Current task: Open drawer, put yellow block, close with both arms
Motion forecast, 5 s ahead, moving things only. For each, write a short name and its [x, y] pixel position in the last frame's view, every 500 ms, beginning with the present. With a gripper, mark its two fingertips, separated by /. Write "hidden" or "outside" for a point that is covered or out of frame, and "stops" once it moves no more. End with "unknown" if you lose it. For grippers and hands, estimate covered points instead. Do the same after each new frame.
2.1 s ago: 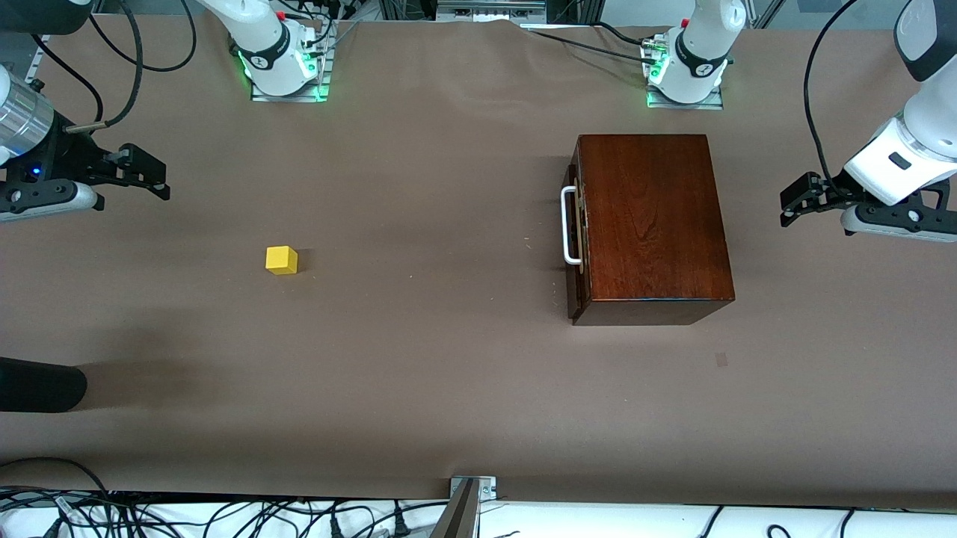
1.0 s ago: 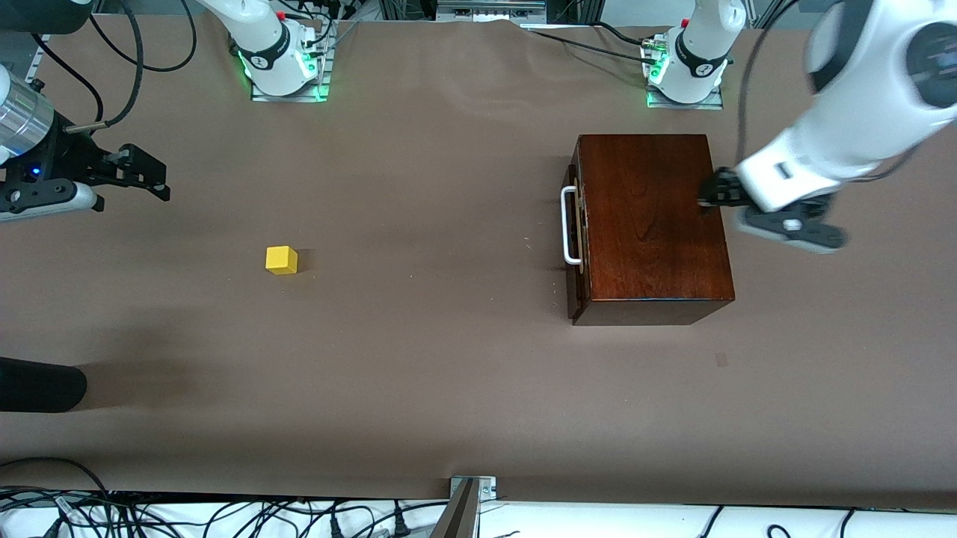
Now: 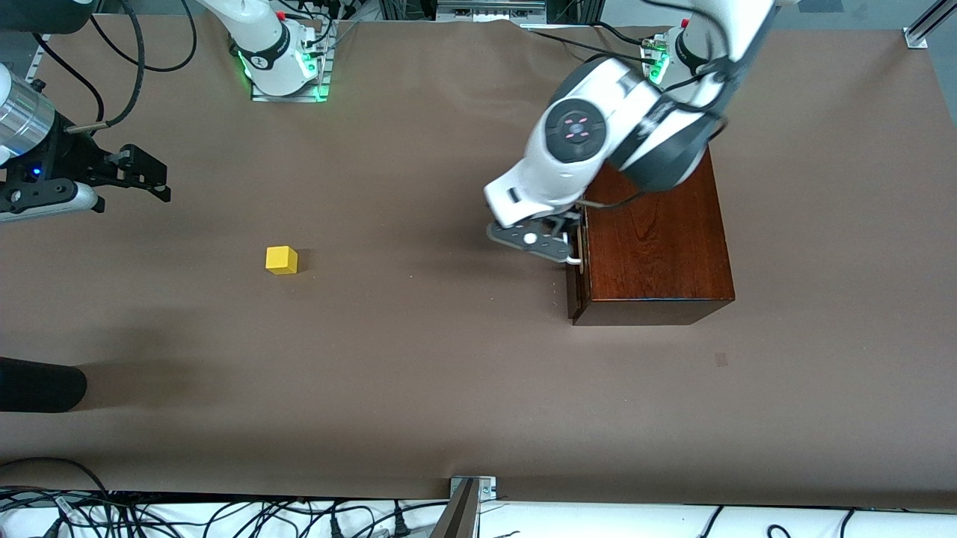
wooden drawer with white handle: [631, 229] [631, 229] [631, 229] [631, 229] [629, 229] [619, 229] [597, 229] [585, 229] [570, 229] stops
robot's left gripper: [507, 212]/[552, 227] [470, 217]/[513, 226] [510, 218]/[553, 220] [524, 223]/[566, 223] [530, 222]/[571, 222] [516, 219]/[555, 218] [493, 221]/[532, 221] [479, 220]/[519, 222] [463, 219]/[503, 222] [455, 224]/[496, 227] [452, 220]/[493, 223]

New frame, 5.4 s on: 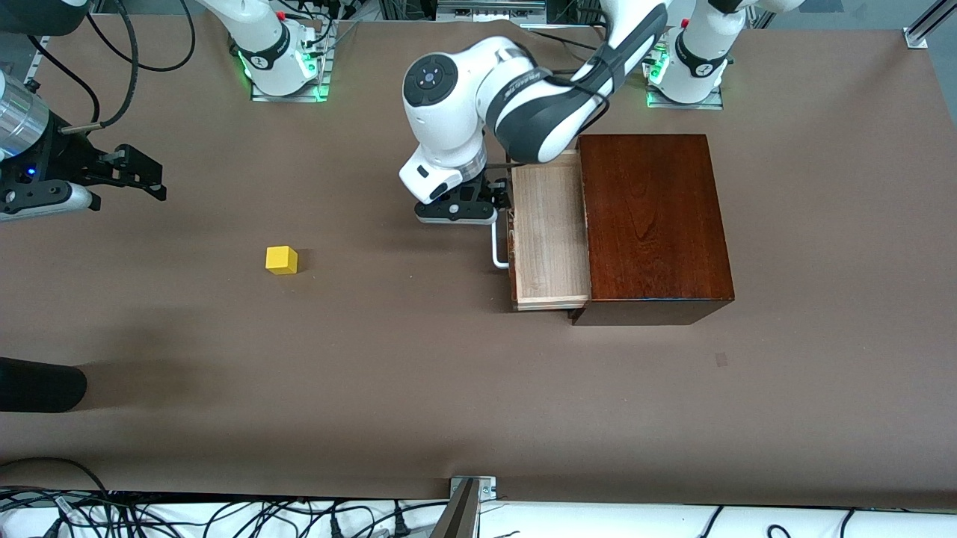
robot's left gripper: [452, 209]/[498, 210] [532, 221]/[584, 229] [672, 238]/[731, 258] [758, 198]/[824, 211] [775, 189]/[840, 199] stops
robot's right gripper: [102, 205]/[162, 196] [88, 207]/[149, 199] [107, 235]/[166, 227] [127, 228]/[184, 222] [200, 232]/[250, 227] [232, 245]/[276, 241] [249, 263]/[290, 259] [256, 262]/[295, 258] [261, 260]/[293, 258] [263, 266]/[286, 264] [271, 268]/[298, 262]

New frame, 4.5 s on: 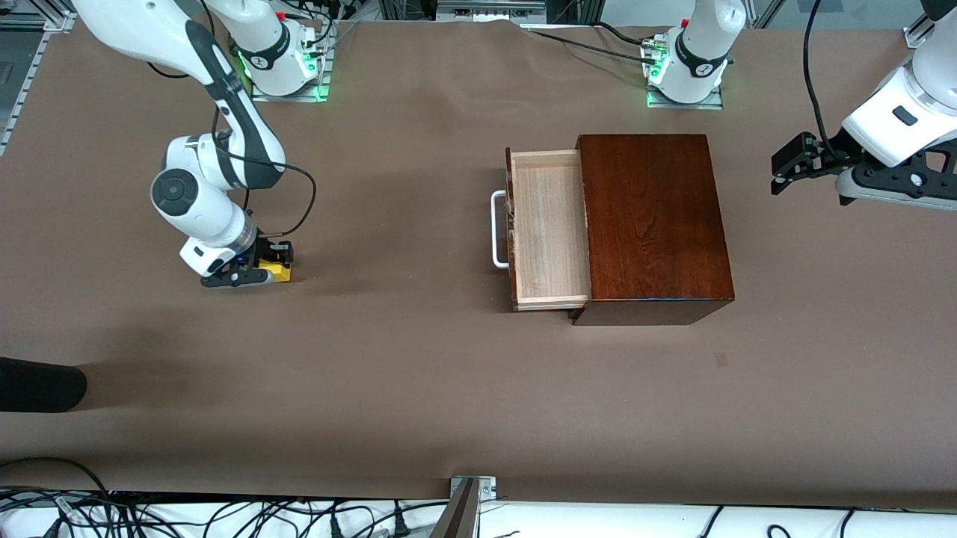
yellow block: [275, 267] [298, 267] [410, 223] [481, 189] [522, 176] [537, 193] [539, 208] [533, 213] stops
robot's left gripper: [777, 187]/[842, 196] [778, 188]/[842, 198] [774, 192]/[838, 202] [778, 196]/[843, 206] [777, 197]/[842, 207] stops
robot's right gripper: [262, 267]/[285, 265] [276, 267]/[303, 260] [392, 227]/[417, 210] [467, 198]/[486, 177] [517, 182]/[528, 162] [538, 209]/[543, 189] [537, 218]/[538, 198] [531, 222]/[532, 202] [527, 229]/[528, 205] [534, 232]/[536, 196] [497, 237]/[509, 197]

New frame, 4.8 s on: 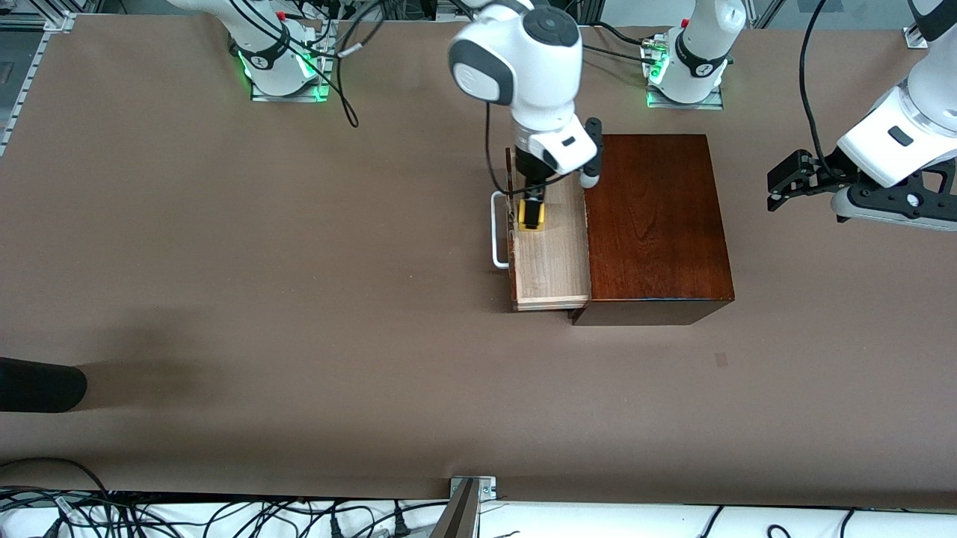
yellow block: [531, 215] [531, 215] [531, 215] [531, 215] [531, 215] [531, 215] [531, 215] [533, 215] [535, 214] [544, 214] [574, 214]
wooden drawer with white handle: [564, 229] [564, 229] [564, 229] [564, 229] [564, 229] [564, 229] [564, 229] [566, 229] [567, 229] [575, 229] [605, 229]
robot's left gripper: [774, 203]/[839, 213] [774, 203]/[839, 213] [764, 206]/[828, 217] [752, 206]/[813, 223] [678, 199]/[723, 234] [546, 179]/[575, 225] [439, 184]/[457, 229] [436, 199]/[439, 241] [488, 205]/[485, 245] [503, 201]/[501, 241] [535, 208]/[536, 249]
robot's right gripper: [531, 227]/[536, 190] [389, 278]/[423, 234] [221, 240]/[282, 205] [113, 203]/[180, 181] [90, 197]/[156, 183] stops

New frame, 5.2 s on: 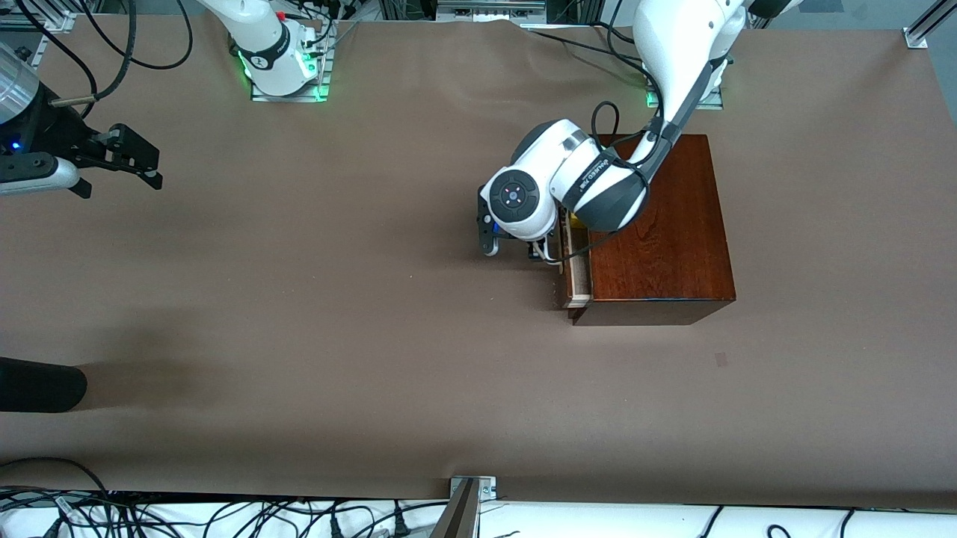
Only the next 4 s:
robot's left gripper: [540, 207]/[541, 249] [558, 215]/[561, 257] [559, 215]/[561, 257] [542, 204]/[547, 247] [583, 210]/[601, 257] [673, 199]/[716, 245] [748, 188]/[814, 205] [770, 186]/[829, 198] [784, 189]/[846, 199]

